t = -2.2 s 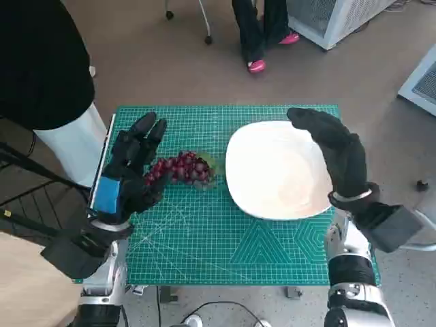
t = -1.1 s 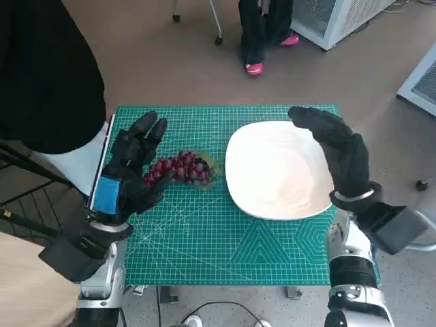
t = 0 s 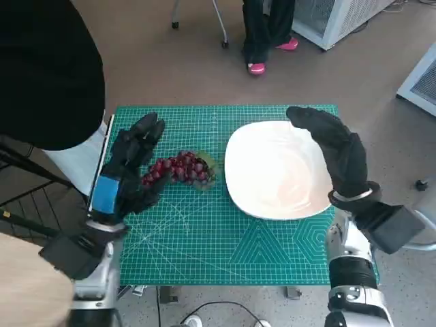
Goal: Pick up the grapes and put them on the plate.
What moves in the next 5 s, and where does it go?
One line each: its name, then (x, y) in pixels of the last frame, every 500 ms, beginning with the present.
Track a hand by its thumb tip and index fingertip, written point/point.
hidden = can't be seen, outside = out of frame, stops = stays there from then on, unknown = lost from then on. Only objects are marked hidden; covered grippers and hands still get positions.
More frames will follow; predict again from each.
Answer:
left black-gloved robot hand: (168, 176)/(162, 122) (166, 175)/(153, 110) (171, 180)/(167, 115) (179, 181)/(182, 123) (187, 181)/(192, 127) (192, 181)/(199, 130) (193, 182)/(201, 135) (193, 183)/(199, 138) (190, 182)/(196, 143) (189, 180)/(195, 148) (189, 178)/(194, 150)
human hand: outside outside outside outside outside outside outside (20, 35)/(42, 42) (76, 36)/(90, 48) (109, 47)/(114, 56) (108, 59)/(112, 69)

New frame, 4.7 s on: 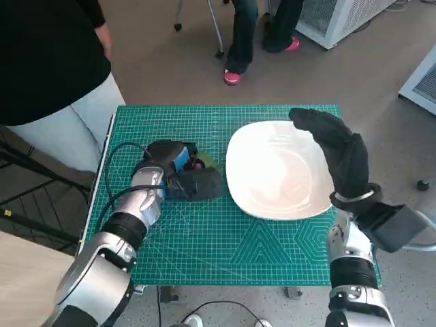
bunch of red grapes: (182, 170) (181, 171) (181, 166) (181, 162) (181, 153) (186, 145) (209, 146) (243, 152) (269, 159) (278, 164) (278, 166)
left black-gloved robot hand: (189, 178)/(195, 149) (189, 178)/(194, 151) (189, 173)/(194, 144) (189, 168)/(193, 138) (190, 158)/(194, 125) (196, 150)/(199, 113) (219, 151)/(222, 114) (254, 156)/(259, 120) (280, 162)/(288, 126) (289, 167)/(299, 131) (289, 171)/(300, 135)
right black-gloved robot hand: (357, 136)/(291, 113) (357, 136)/(291, 113) (357, 135)/(291, 113) (358, 135)/(291, 113) (358, 134)/(292, 112) (358, 132)/(293, 110) (362, 131)/(295, 108) (374, 136)/(304, 109) (390, 143)/(319, 110) (396, 145)/(324, 109) (394, 144)/(323, 109)
human hand: (106, 53)/(109, 60) (109, 63)/(114, 74) (109, 64)/(114, 76) (110, 65)/(114, 77) stops

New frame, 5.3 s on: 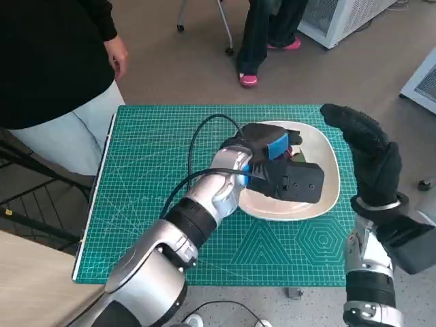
left black-gloved robot hand: (289, 173)/(300, 137) (287, 174)/(300, 132) (283, 172)/(298, 124) (251, 150)/(262, 100) (220, 129)/(225, 77) (178, 139)/(178, 90) (169, 152)/(173, 104) (167, 156)/(172, 107) (167, 160)/(173, 110) (167, 163)/(172, 112) (166, 163)/(172, 111)
right black-gloved robot hand: (393, 144)/(323, 109) (390, 144)/(321, 110) (387, 144)/(319, 112) (383, 140)/(315, 110) (378, 137)/(311, 108) (365, 134)/(298, 108) (362, 132)/(296, 108) stops
human hand: (113, 67)/(118, 80) (113, 67)/(118, 80) (113, 67)/(118, 80) (111, 68)/(116, 80) (110, 68)/(114, 81) (119, 69)/(123, 80) (111, 67)/(117, 79) (76, 71)/(101, 71) outside outside outside

